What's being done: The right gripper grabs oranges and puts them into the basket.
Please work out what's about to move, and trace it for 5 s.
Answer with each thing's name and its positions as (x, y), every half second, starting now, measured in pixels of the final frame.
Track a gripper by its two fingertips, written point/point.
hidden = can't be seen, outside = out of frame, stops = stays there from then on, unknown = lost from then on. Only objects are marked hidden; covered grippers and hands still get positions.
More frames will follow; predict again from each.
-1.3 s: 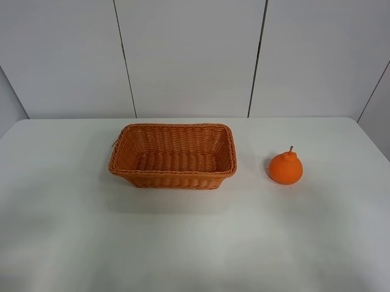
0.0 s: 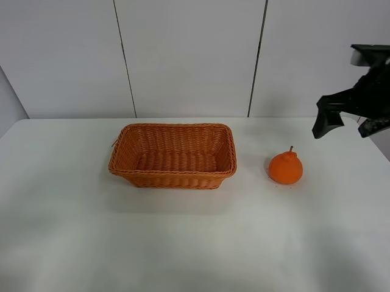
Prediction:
orange with stem: (285, 168) (285, 168) (286, 168) (288, 155) (293, 125) (287, 103) (239, 113) (191, 122) (187, 149) (183, 157) (179, 158)
right black gripper: (317, 137)/(363, 136) (288, 145)/(326, 143) (274, 164)/(309, 160) (274, 160)/(302, 158) (283, 128)/(298, 129) (281, 103)/(286, 107) (234, 113)/(238, 116) (187, 122)/(191, 124) (175, 153)/(199, 142) (200, 134)/(231, 123) (236, 100)/(270, 91)

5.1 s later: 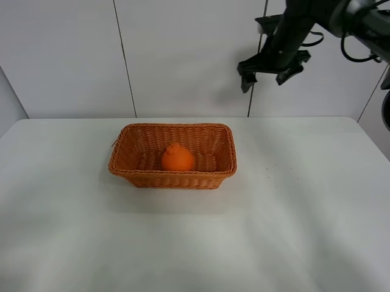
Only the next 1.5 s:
right black gripper: (245, 92)/(280, 84) (291, 97)/(326, 95) (331, 151)/(357, 149) (371, 204)/(389, 204)

